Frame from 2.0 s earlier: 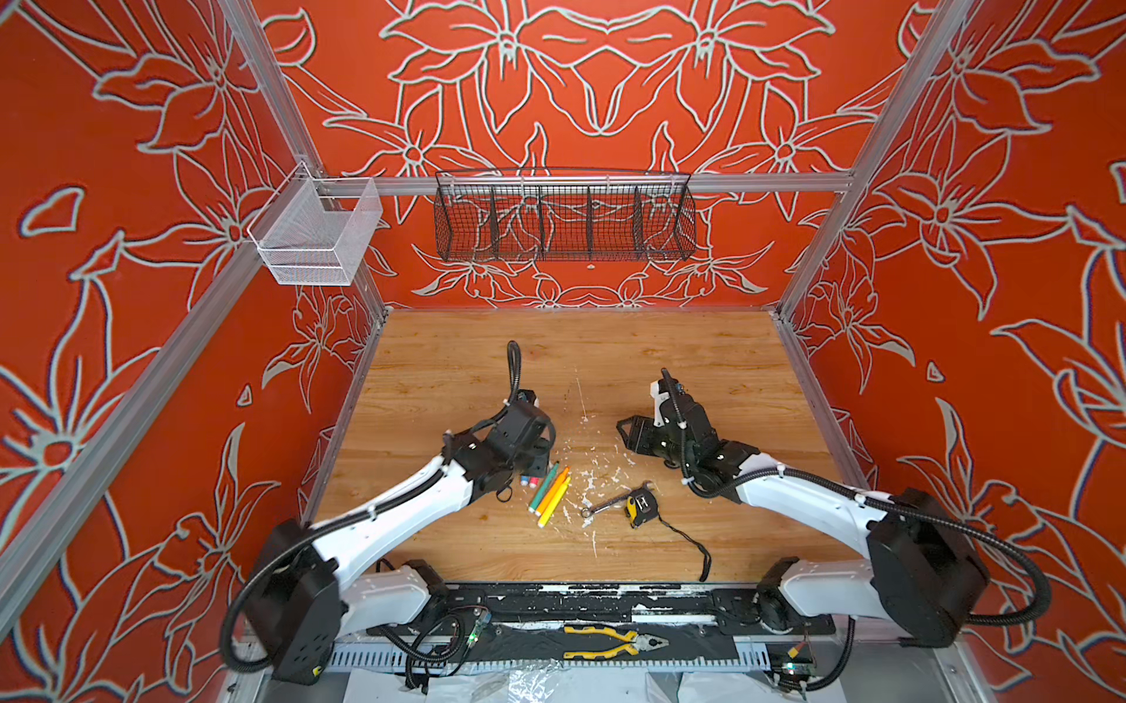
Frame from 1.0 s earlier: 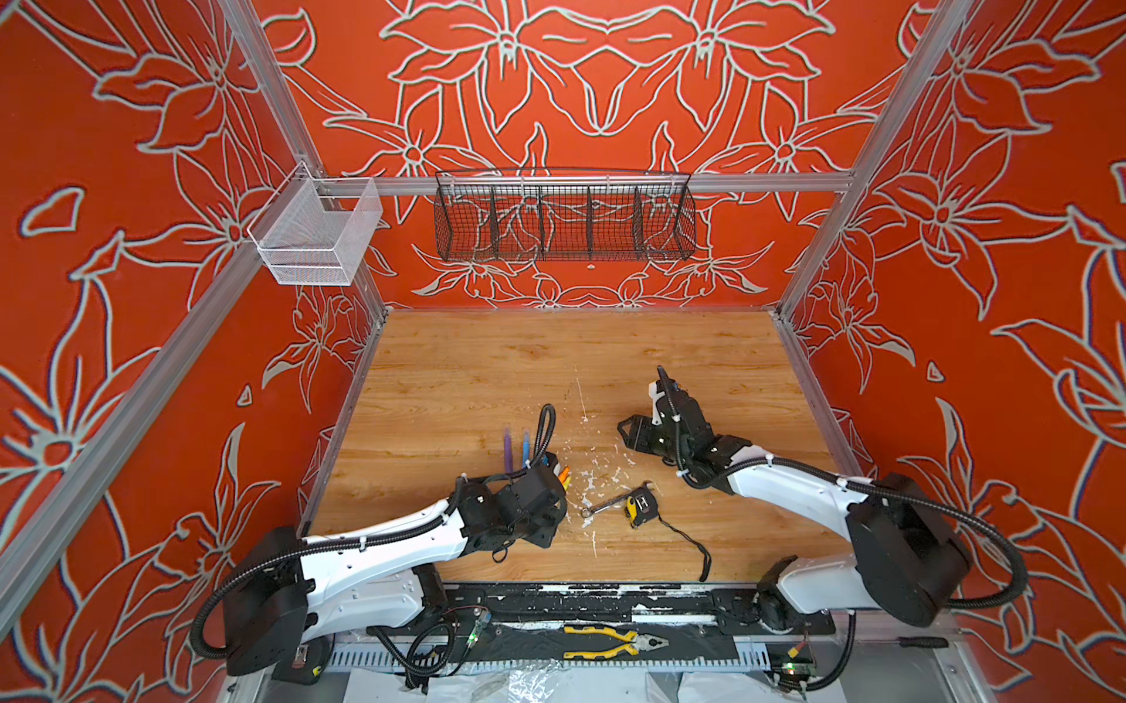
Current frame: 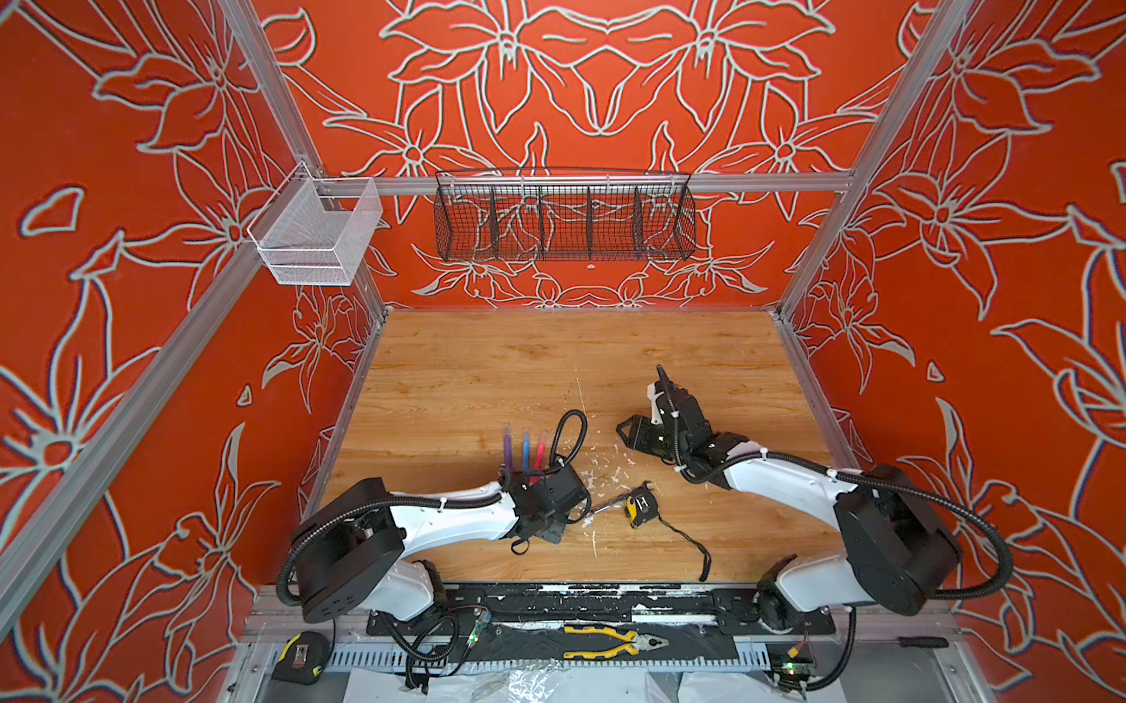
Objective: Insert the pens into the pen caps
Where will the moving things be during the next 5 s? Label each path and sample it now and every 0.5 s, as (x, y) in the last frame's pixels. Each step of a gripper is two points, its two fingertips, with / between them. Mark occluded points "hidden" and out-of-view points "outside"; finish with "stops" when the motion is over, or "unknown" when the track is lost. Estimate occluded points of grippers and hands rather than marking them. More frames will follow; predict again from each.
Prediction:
robot's left gripper: (541, 514)/(551, 519) (550, 508)/(555, 510) (586, 454)/(590, 456) (578, 432)/(582, 434) (604, 438)/(608, 440) (611, 442)/(615, 445) (608, 439)/(619, 447) (611, 438)/(616, 442) (585, 422)/(589, 424) (581, 421)/(586, 422) (594, 430)/(598, 432)
robot's right gripper: (618, 427)/(633, 432) (619, 424)/(634, 429) (634, 416)/(648, 421) (644, 411)/(659, 415) (623, 413)/(635, 413) (618, 416)/(621, 416) (613, 416)/(616, 416) (608, 418)/(611, 418) (630, 405)/(650, 409) (673, 411)/(704, 422) (674, 421)/(699, 430)

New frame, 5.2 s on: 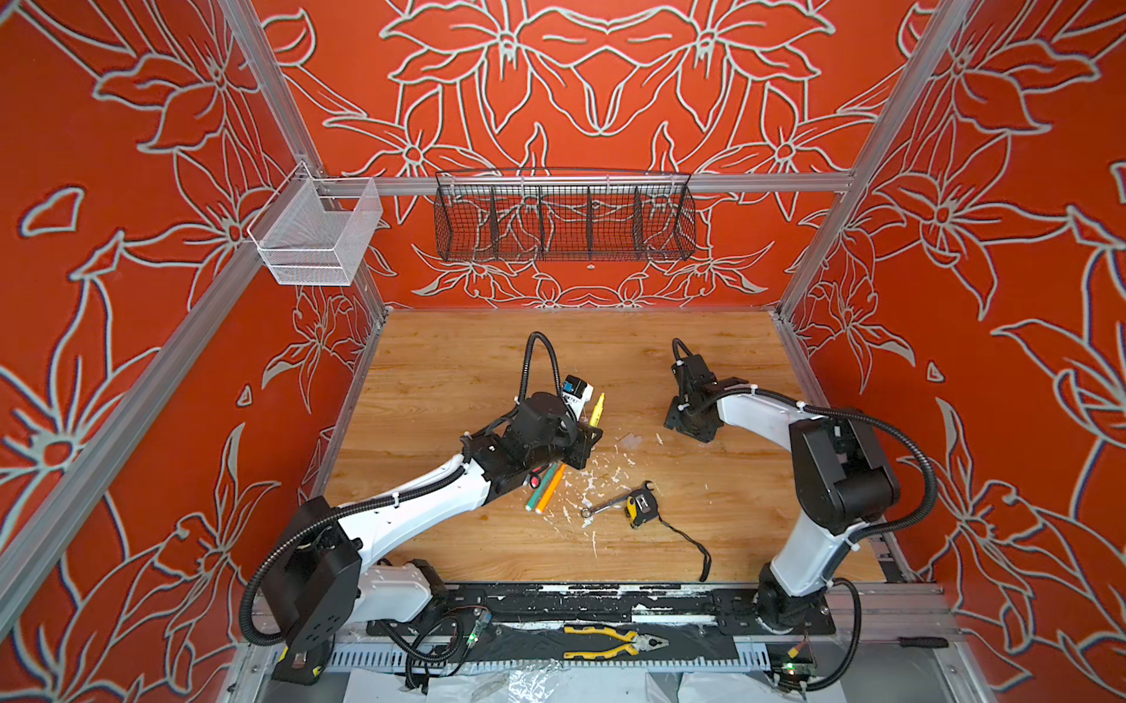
yellow pen: (595, 418) (596, 418) (597, 419) (598, 420) (601, 420) (617, 427) (635, 436) stops
clear pen cap: hidden hidden hidden hidden hidden hidden hidden (677, 395) (663, 399) (649, 406) (642, 409)
robot's left gripper: (595, 431)/(600, 433) (596, 432)/(601, 434) (597, 433)/(602, 435) (598, 434)/(602, 436) (600, 434)/(605, 436) (618, 440)/(622, 442) (633, 451)/(637, 454) stops
robot's right gripper: (672, 422)/(694, 431) (672, 424)/(689, 429) (676, 424)/(689, 428) (678, 424)/(686, 426) (675, 424)/(681, 427) (675, 413)/(681, 416) (687, 397)/(691, 399) (681, 388)/(684, 389) (665, 392)/(668, 393) (651, 400)/(654, 401) (645, 401)/(647, 402)

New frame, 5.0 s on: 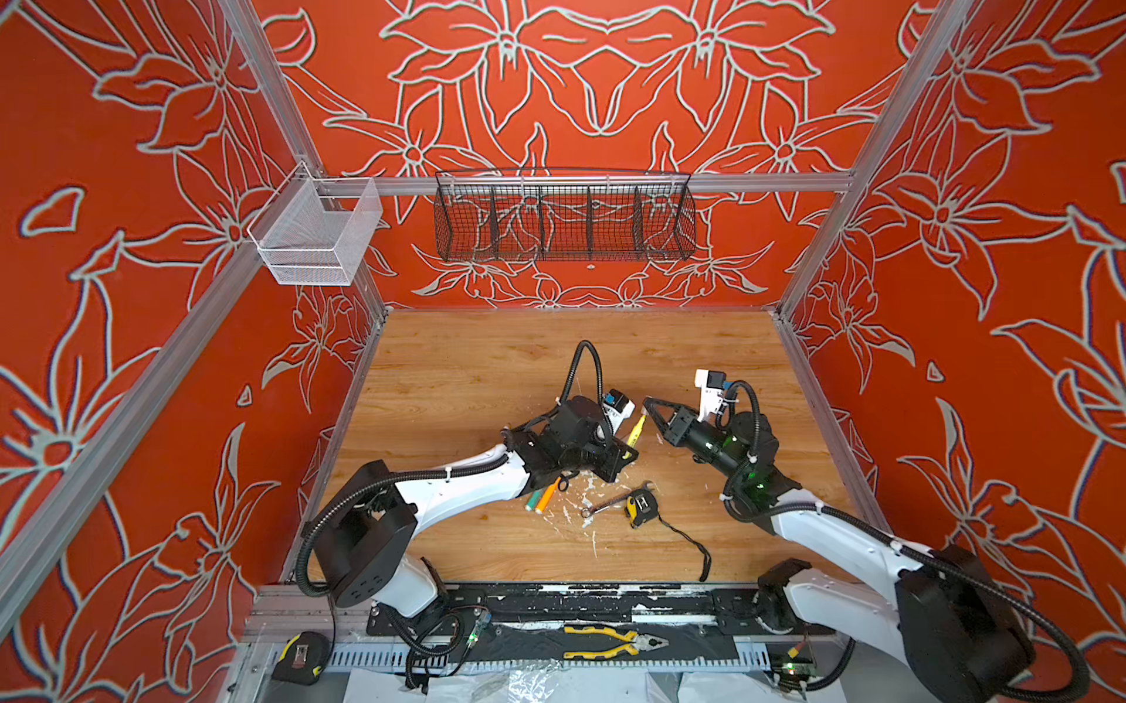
yellow pen: (633, 436) (628, 434) (616, 436) (609, 435) (606, 434) (612, 437) (624, 443) (636, 448) (629, 446) (617, 442) (607, 435)
clear pen cap: (642, 409) (637, 411) (623, 413) (617, 413) (615, 409) (622, 412) (634, 420) (647, 428) (640, 427) (627, 423) (618, 416)
robot's left gripper: (632, 453)/(635, 455) (626, 451)/(630, 454) (615, 452)/(619, 455) (609, 448)/(613, 450) (608, 449)/(611, 452) (608, 443)/(612, 445) (625, 448)/(628, 451) (634, 459)/(638, 463) (632, 458)/(636, 462) (617, 452)/(621, 456) (600, 444)/(604, 448)
robot's right gripper: (645, 401)/(647, 402) (639, 402)/(642, 403) (623, 406)/(625, 407) (617, 409)/(619, 409) (613, 413)/(615, 412) (619, 419)/(632, 416) (636, 415)/(649, 412) (642, 413)/(653, 411) (642, 414)/(645, 413) (628, 411)/(632, 410) (609, 406)/(613, 405)

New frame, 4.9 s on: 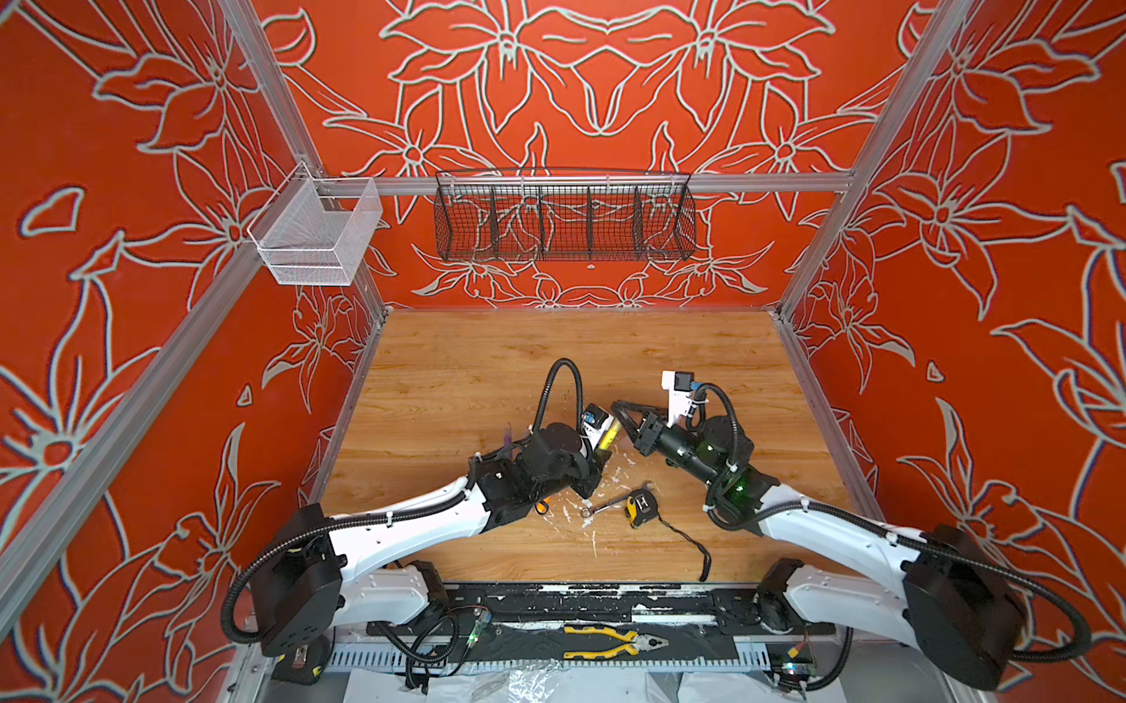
yellow pen: (607, 439) (608, 417) (601, 399) (569, 397) (489, 434) hidden hidden (505, 464) (505, 464) hidden hidden
clear pen cap: (617, 420) (620, 398) (612, 378) (576, 374) (487, 413) hidden hidden hidden hidden hidden (500, 438)
robot's left gripper: (602, 447)/(606, 450) (600, 422)/(604, 426) (605, 404)/(609, 408) (560, 394)/(565, 396) (493, 448)/(498, 447) (488, 473)/(493, 472) (495, 467)/(499, 466) (495, 464)/(503, 462) (500, 449)/(509, 447) (538, 475)/(549, 477) (547, 488)/(558, 492)
robot's right gripper: (611, 407)/(614, 406) (613, 387)/(616, 386) (618, 372)/(622, 371) (609, 417)/(624, 415) (642, 422)/(668, 422) (638, 427)/(665, 427) (642, 425)/(669, 427) (650, 419)/(676, 422) stops

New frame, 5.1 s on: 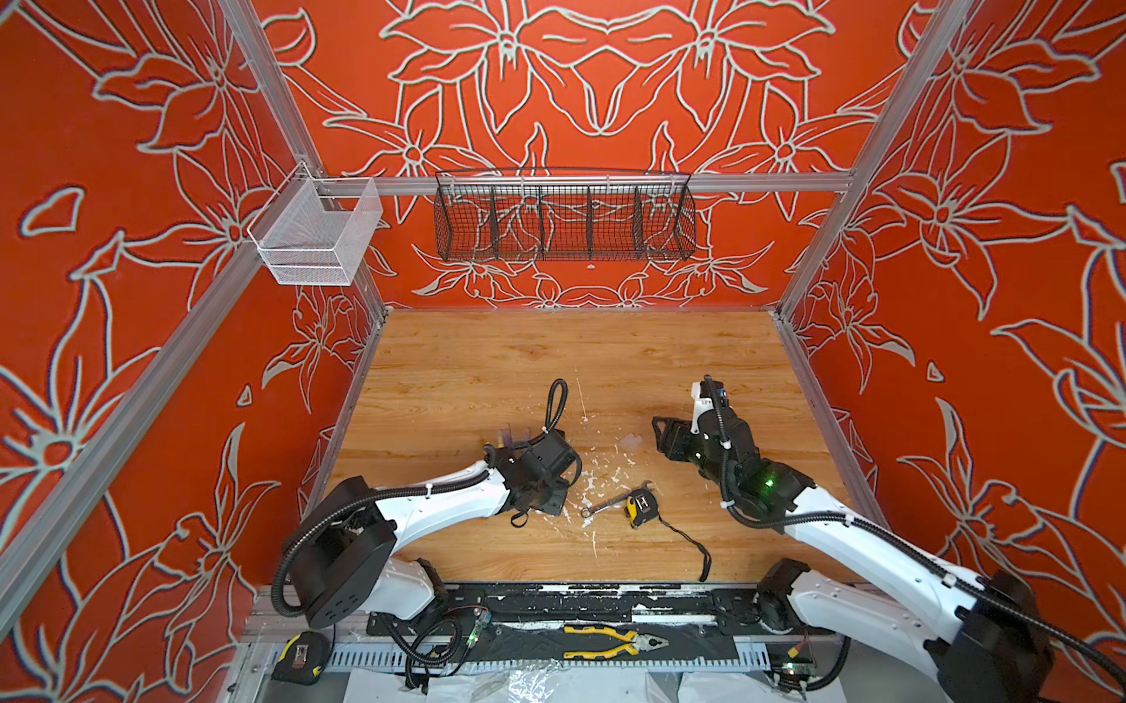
orange pen: hidden hidden hidden hidden hidden (593, 416) (595, 422) (608, 420) (620, 424) stops
robot's left gripper: (545, 491)/(555, 495) (547, 495)/(553, 497) (547, 494)/(554, 496) (549, 493)/(555, 495) (563, 470)/(567, 471) (592, 420)/(597, 421) (593, 430)/(597, 432) (601, 431)/(605, 433) (615, 440)/(619, 442) stops
robot's right gripper: (656, 419)/(681, 423) (656, 419)/(682, 423) (656, 418)/(682, 423) (657, 418)/(683, 423) (661, 418)/(686, 424) (658, 410)/(677, 418) (629, 414)/(642, 418) (619, 411)/(629, 414) (609, 416)/(616, 417) (611, 415)/(614, 416) (618, 411)/(622, 412)

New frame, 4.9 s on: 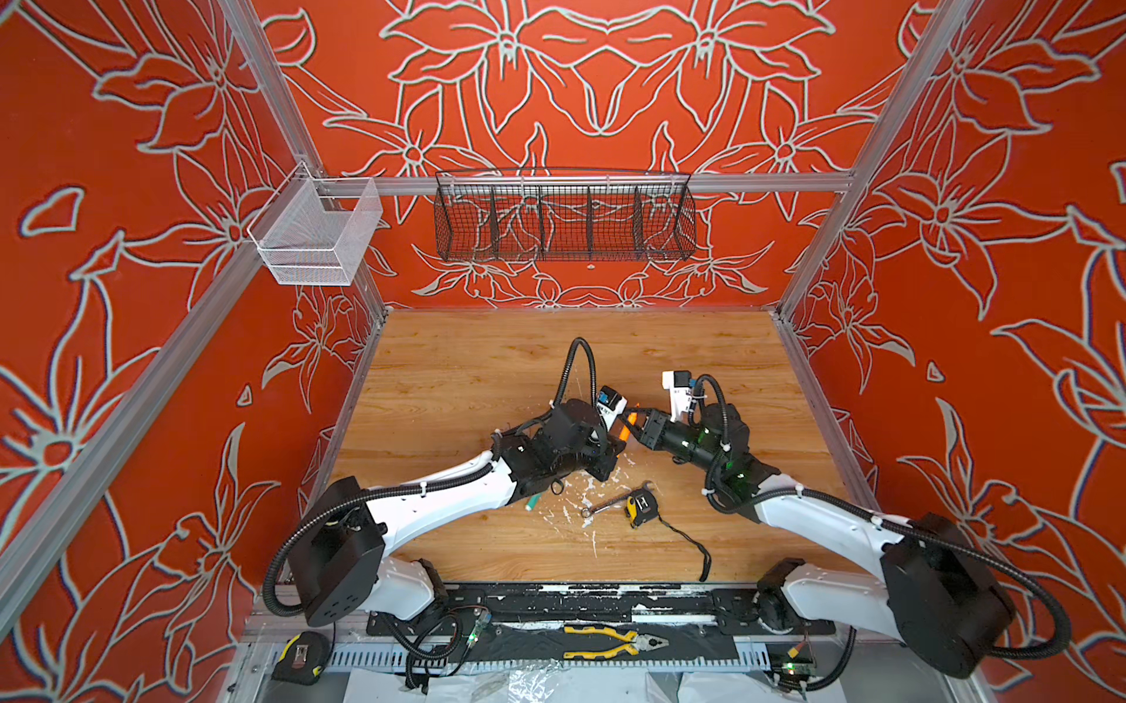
orange pen: (625, 431) (622, 430) (612, 426) (586, 414) (561, 403) (559, 405) (558, 406) (560, 406) (560, 406) (564, 407) (574, 411)
robot's left gripper: (619, 442)/(623, 445) (616, 442)/(622, 446) (614, 440)/(626, 449) (613, 441)/(616, 443) (557, 419)/(561, 420) (556, 418)/(560, 419) (557, 418)/(561, 418) (558, 418)/(562, 419) (559, 419)/(563, 419) (561, 419)/(565, 420) (586, 427)/(590, 428)
robot's right gripper: (617, 410)/(622, 411) (616, 412)/(619, 413) (611, 411)/(613, 412) (609, 414)/(615, 417) (639, 411)/(653, 417) (639, 436)/(653, 440) (633, 438)/(650, 442) (631, 439)/(645, 442) (632, 439)/(642, 441) (633, 438)/(639, 439) (649, 423)/(656, 425)

